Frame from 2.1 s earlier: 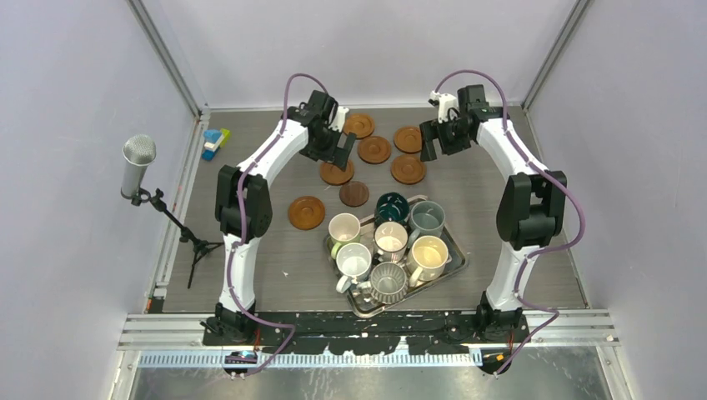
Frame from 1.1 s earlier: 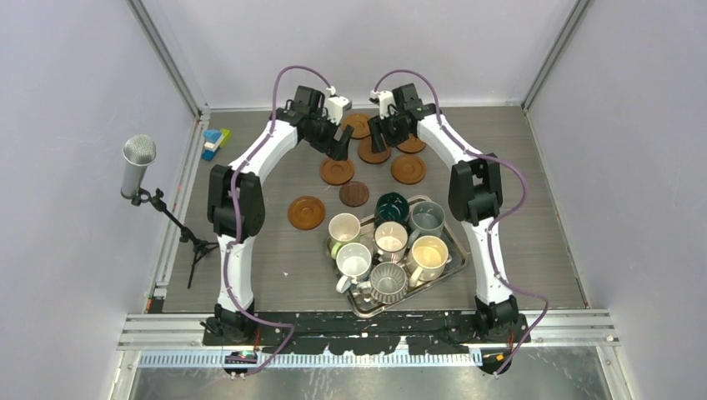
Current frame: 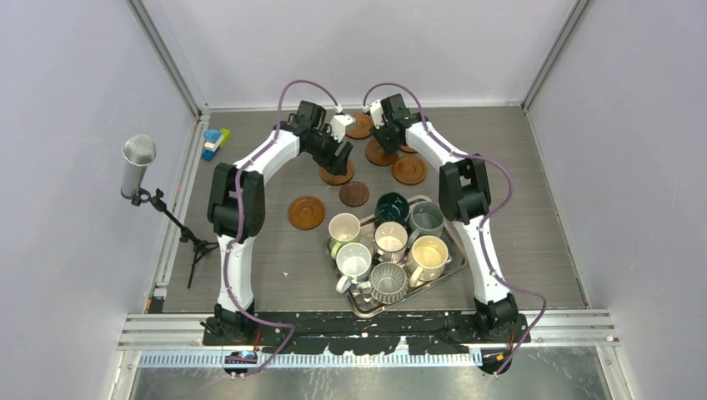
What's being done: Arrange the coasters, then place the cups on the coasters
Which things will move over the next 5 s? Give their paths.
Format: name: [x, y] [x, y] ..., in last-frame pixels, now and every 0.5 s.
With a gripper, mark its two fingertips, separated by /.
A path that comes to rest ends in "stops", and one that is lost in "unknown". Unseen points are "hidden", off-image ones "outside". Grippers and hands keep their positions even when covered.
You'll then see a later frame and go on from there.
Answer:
brown wooden coaster: [381, 152] [419, 162] [434, 167] [435, 168] [435, 168] [435, 168] [435, 168] [440, 169] [451, 172] [470, 176] [470, 176]
brown wooden coaster: [410, 169] [439, 186] [450, 194] [451, 196] [451, 196] [451, 196] [451, 196] [452, 198] stops
brown wooden coaster: [337, 170] [337, 170] [337, 170] [337, 170] [337, 170] [337, 170] [337, 170] [337, 170] [338, 171] [322, 182] [314, 186]
small dark wooden coaster: [353, 193] [353, 193] [353, 193] [361, 183] [373, 164] stops
robot's left gripper: [334, 161]/[347, 173] [353, 168]/[358, 186] [362, 175]/[361, 192] [372, 153]/[374, 168] [375, 127]/[384, 144] [353, 116]/[367, 131] [344, 138]/[359, 154] [344, 147]/[356, 165] [335, 160]/[342, 177] [300, 165]/[308, 183] [336, 123]/[353, 140]
robot's right gripper: [388, 152]/[394, 147] [425, 161]/[431, 157] [440, 168]/[447, 164] [436, 171]/[443, 167] [427, 164]/[435, 161] [419, 139]/[430, 135] [414, 154]/[425, 149] [415, 167]/[424, 161] [435, 179]/[443, 173] [458, 183]/[466, 178] [441, 128]/[455, 124]

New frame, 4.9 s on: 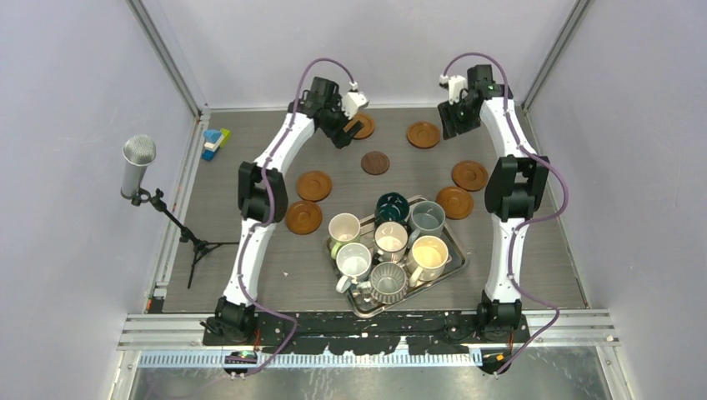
brown wooden coaster: [358, 126] [358, 126] [358, 126] [355, 134] [345, 150] [339, 154] [334, 158] stops
brown wooden coaster: [423, 135] [423, 135] [423, 135] [423, 135] [423, 135] [423, 135] [423, 135] [423, 135] [420, 140] [411, 149] [400, 155]
robot's left gripper: [334, 124]/[349, 143] [335, 119]/[356, 132] [337, 112]/[358, 124] [335, 120]/[354, 133] [327, 136]/[343, 150] [316, 144]/[330, 157] [315, 144]/[330, 157] [315, 144]/[331, 158] [327, 139]/[343, 155] [358, 141]/[373, 160] [347, 135]/[362, 151]
robot's right gripper: [446, 139]/[458, 134] [430, 134]/[446, 133] [425, 130]/[442, 129] [424, 137]/[437, 134] [423, 146]/[433, 143] [415, 163]/[422, 160] [420, 138]/[434, 134] [425, 133]/[440, 129] [426, 137]/[435, 135] [420, 150]/[428, 148] [413, 154]/[420, 153]

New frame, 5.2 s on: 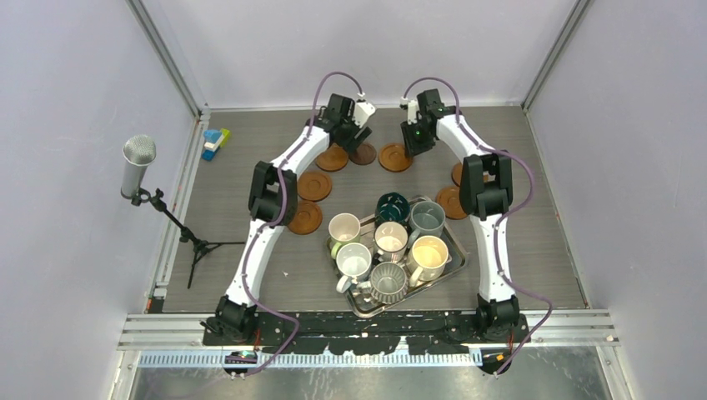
brown wooden coaster: [331, 158] [327, 159] [325, 159] [323, 158] [321, 155] [319, 152] stops
robot's left gripper: [340, 132]/[355, 147] [325, 136]/[343, 151] [308, 144]/[327, 157] [306, 144]/[323, 156] [298, 137]/[314, 147] [295, 130]/[313, 141] [293, 127]/[311, 138] [288, 129]/[308, 141] [287, 134]/[308, 150] [291, 160]/[311, 175] [298, 170]/[316, 186]
robot's right gripper: [406, 157]/[412, 155] [404, 153]/[410, 152] [406, 150]/[417, 148] [406, 159]/[419, 156] [406, 153]/[416, 150] [406, 149]/[416, 147] [404, 148]/[414, 145] [403, 144]/[415, 140] [411, 132]/[429, 127] [464, 156]/[482, 153] [477, 171]/[494, 166]

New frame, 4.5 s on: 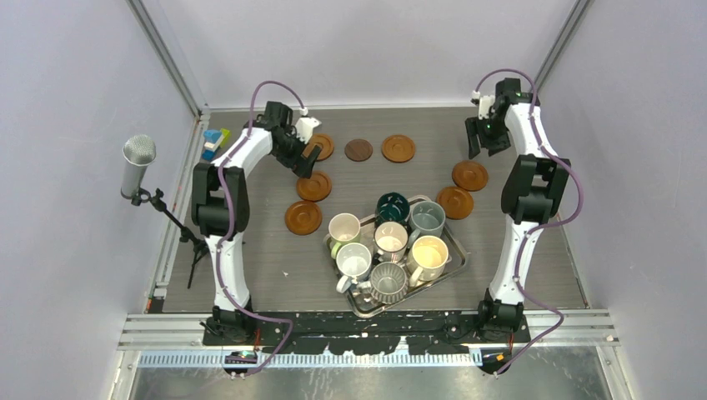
brown wooden coaster: [470, 176] [470, 176] [470, 176] [470, 176] [468, 176] [468, 175] [468, 175] [465, 172] [457, 162] [451, 155] [447, 149]
brown wooden coaster: [314, 186] [305, 183] [297, 181] [289, 179] [288, 179] [288, 179] [288, 179] [283, 171] [278, 163] [276, 157] [274, 151]
robot's left gripper: [291, 161]/[311, 176] [298, 171]/[316, 187] [285, 172]/[300, 184] [262, 159]/[280, 170] [273, 165]/[291, 178] [270, 161]/[289, 174] [271, 162]/[288, 174] [265, 156]/[282, 167] [258, 149]/[275, 159] [255, 143]/[272, 153] [253, 138]/[271, 147]
robot's right gripper: [469, 158]/[487, 155] [477, 173]/[494, 168] [473, 180]/[487, 176] [465, 176]/[477, 172] [463, 175]/[475, 171] [465, 173]/[483, 166] [470, 170]/[486, 165] [470, 172]/[482, 169] [461, 161]/[471, 158] [455, 151]/[464, 148] [451, 147]/[461, 144]

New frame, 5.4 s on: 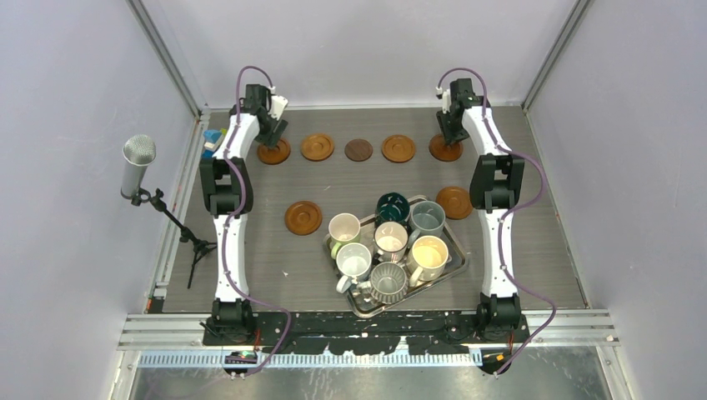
brown wooden coaster: [454, 202] [454, 202] [454, 202] [461, 200] [473, 195] [484, 191] [497, 182] [498, 174] [496, 167] [493, 161] [489, 154]
brown wooden coaster: [303, 217] [303, 217] [303, 217] [293, 211] [277, 202] [260, 192] [244, 179] [238, 168] [236, 161] stops
robot's left gripper: [252, 137]/[271, 147] [251, 139]/[275, 152] [274, 181]/[292, 196] [286, 198]/[302, 216] [288, 199]/[300, 212] [244, 186]/[258, 193] [225, 171]/[240, 177] [219, 157]/[234, 164] [218, 149]/[233, 156] stops
robot's right gripper: [447, 144]/[456, 142] [441, 143]/[459, 138] [447, 173]/[464, 167] [455, 196]/[470, 190] [464, 202]/[476, 196] [489, 193]/[500, 189] [504, 182]/[515, 180] [504, 173]/[515, 171] [500, 166]/[510, 164] [493, 158]/[503, 156] [489, 150]/[499, 148]

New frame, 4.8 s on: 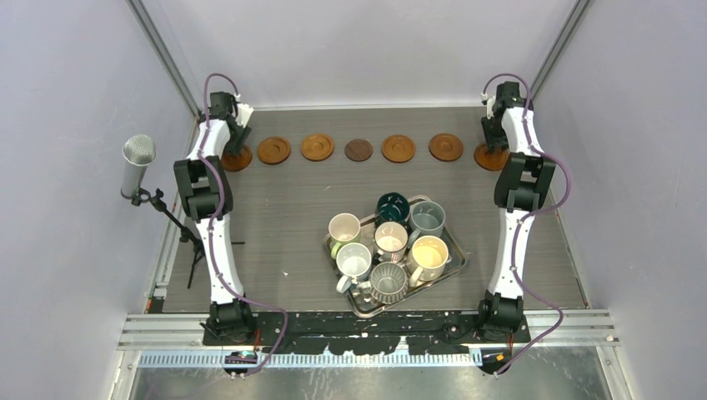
robot's left gripper: [217, 146]/[233, 153] [216, 143]/[233, 151] [217, 144]/[239, 154] [232, 141]/[253, 151] [304, 208]/[315, 213] [315, 229]/[324, 232] [326, 237]/[332, 237] [327, 238]/[328, 238] [324, 221]/[325, 221] [313, 209]/[314, 209] [316, 221]/[323, 221]
robot's right gripper: [490, 153]/[501, 150] [485, 146]/[495, 144] [481, 148]/[495, 145] [481, 140]/[497, 136] [456, 181]/[466, 182] [445, 203]/[452, 204] [442, 214]/[447, 215] [442, 215]/[447, 216] [443, 215]/[448, 217] [440, 217]/[445, 219] [445, 223]/[451, 225]

